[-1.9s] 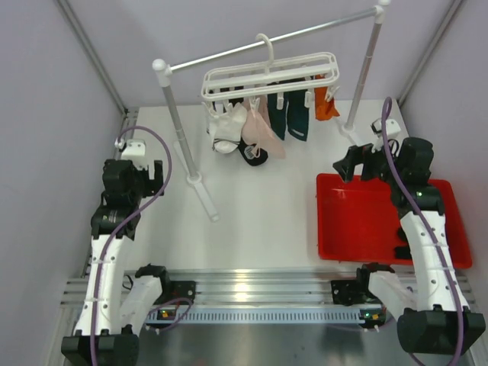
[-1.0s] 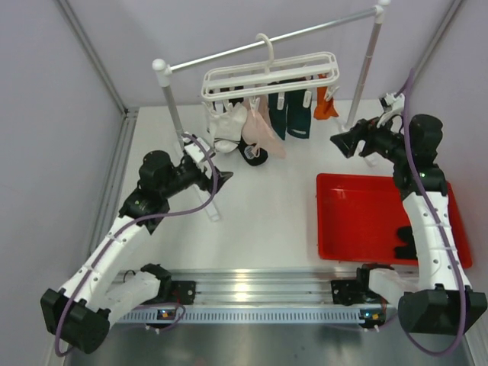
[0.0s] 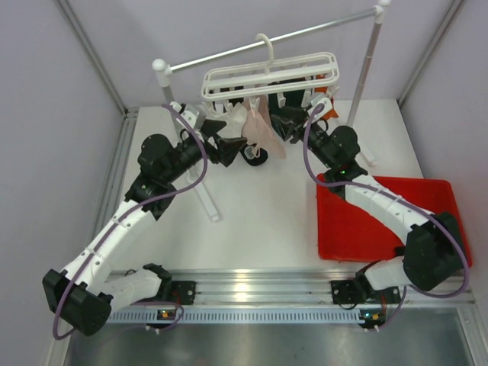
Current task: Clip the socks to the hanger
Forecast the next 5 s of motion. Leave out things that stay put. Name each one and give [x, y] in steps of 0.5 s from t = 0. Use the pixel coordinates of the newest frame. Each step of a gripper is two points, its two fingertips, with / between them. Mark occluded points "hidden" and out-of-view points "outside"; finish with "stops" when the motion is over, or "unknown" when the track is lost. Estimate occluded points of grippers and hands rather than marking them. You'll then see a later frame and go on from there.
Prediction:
robot's left gripper: [227, 123]/[246, 138] [230, 119]/[249, 133] [237, 110]/[255, 124] [244, 93]/[261, 106] [261, 90]/[272, 101] [269, 94]/[276, 102] [275, 92]/[283, 95] [270, 97]/[276, 98] [273, 98]/[277, 99] [270, 97]/[273, 98] [274, 97]/[277, 98]
robot's right gripper: [272, 114]/[281, 107] [272, 112]/[281, 104] [270, 101]/[275, 96] [268, 104]/[272, 100] [267, 102]/[270, 98] [266, 107]/[268, 103] [267, 102]/[271, 99] [269, 103]/[274, 99] [267, 107]/[275, 101] [275, 112]/[280, 101] [270, 114]/[273, 106]

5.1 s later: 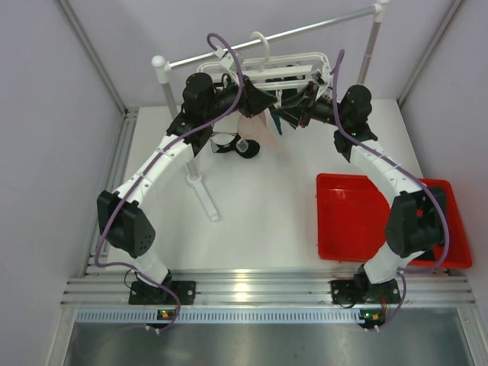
robot's left gripper: [275, 97]/[277, 98] [264, 99]/[273, 100] [256, 98]/[270, 99] [259, 96]/[273, 95] [259, 95]/[271, 93] [264, 94]/[270, 93] stops
robot's right gripper: [271, 111]/[272, 107] [269, 106]/[270, 104] [265, 106]/[267, 103] [266, 105]/[268, 102] [266, 105]/[268, 102] [264, 107]/[268, 102] [271, 121]/[282, 106] [286, 122]/[295, 104] [382, 177]/[398, 157] [412, 236]/[424, 226] [406, 232]/[425, 233]

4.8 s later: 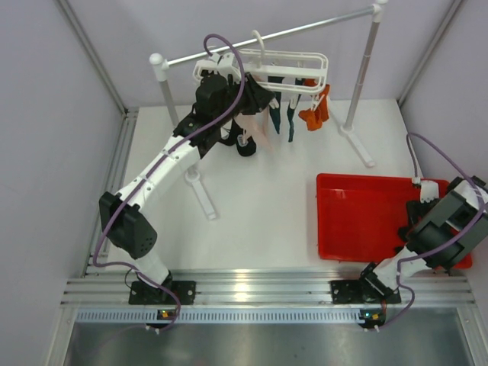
black sock: [408, 233] [406, 231] [379, 222] [372, 219] [370, 219] [370, 197] [328, 175] [280, 146] [273, 132] [270, 126] [269, 123]
white clip hanger: [260, 70] [259, 70] [259, 70] [259, 70] [259, 70] [259, 70] [260, 70] [261, 70] [254, 69] [252, 69] [250, 69]
robot's right gripper: [408, 236]/[425, 234] [408, 232]/[418, 234] [372, 220]/[378, 214] [380, 214]/[394, 209] [373, 213]/[386, 211] [376, 207]/[377, 207] [335, 170]/[335, 170] [287, 145]/[287, 144] [279, 129]/[279, 128] [277, 123]/[278, 122] [275, 120]/[276, 119]

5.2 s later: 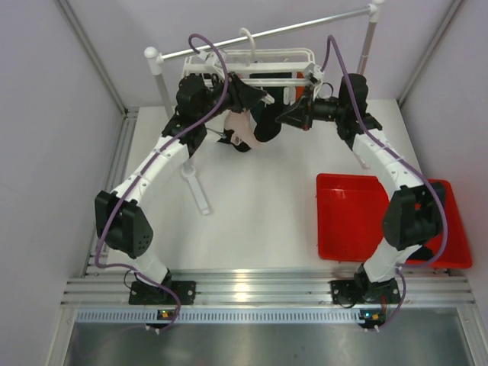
black sock: [268, 123] [271, 122] [271, 121] [270, 121] [270, 121] [270, 123] [269, 127] [269, 125] [268, 131] [274, 133] [273, 141]
white clip hanger: [249, 69] [254, 69] [255, 69] [257, 69] [257, 69] [257, 69] [257, 70] [258, 70] [256, 72] [262, 72] [265, 73]
robot's right gripper: [275, 118]/[275, 118] [279, 119]/[279, 118] [279, 118]/[279, 117] [277, 115]/[278, 115] [277, 116]/[277, 115] [276, 119]/[276, 119] [276, 124]/[276, 124] [276, 120]/[276, 119] [276, 127]/[276, 126] [279, 134]/[280, 133] [284, 129]/[284, 128]

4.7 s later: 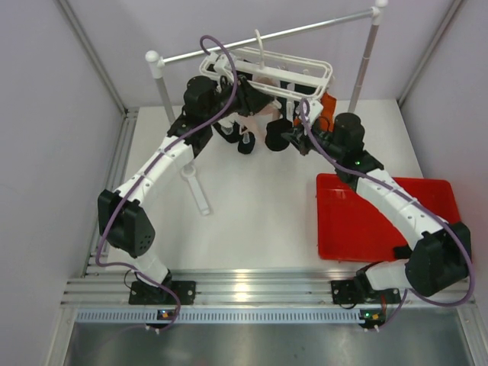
black sock: [278, 134] [269, 147] [274, 130] [282, 127] [283, 126] [284, 123] [282, 119] [279, 114] [274, 112] stops
robot's left gripper: [269, 97]/[273, 98] [269, 97]/[273, 98] [269, 97]/[273, 98] [269, 98]/[273, 98] [270, 98]/[274, 99] [271, 98]/[274, 99] [270, 98]/[274, 99] [267, 105]/[277, 107] [254, 110]/[265, 114] [260, 116]/[268, 124] [265, 118]/[272, 128]
robot's right gripper: [282, 133]/[282, 132] [275, 132]/[275, 132] [274, 126]/[274, 125] [286, 125]/[286, 124] [284, 122]/[284, 121] [287, 118]/[287, 117] [287, 112]/[288, 112] [287, 115]/[287, 114] [288, 129]/[293, 120] [297, 115]/[306, 104] [298, 100]/[306, 93]

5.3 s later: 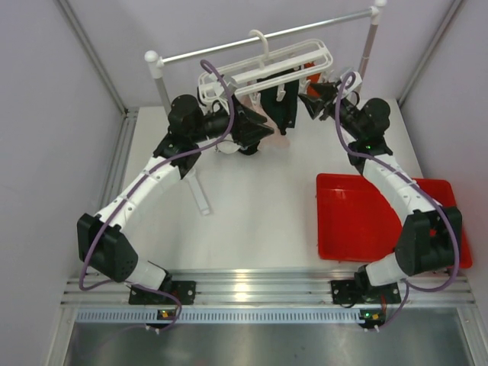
black sock: [278, 112] [278, 114] [280, 114] [275, 116] [272, 120] [269, 121] stops
robot's left gripper: [267, 119]/[274, 129] [267, 118]/[274, 127] [266, 108]/[274, 115] [283, 95]/[294, 101] [289, 92]/[305, 95] [281, 93]/[298, 95] [284, 92]/[298, 95] [293, 92]/[294, 92] [291, 91]/[291, 91] [291, 91]/[294, 91] [290, 91]/[297, 92]
robot's right gripper: [300, 93]/[310, 84] [298, 90]/[306, 83] [298, 87]/[301, 84] [294, 91]/[297, 87] [287, 99]/[290, 96] stops

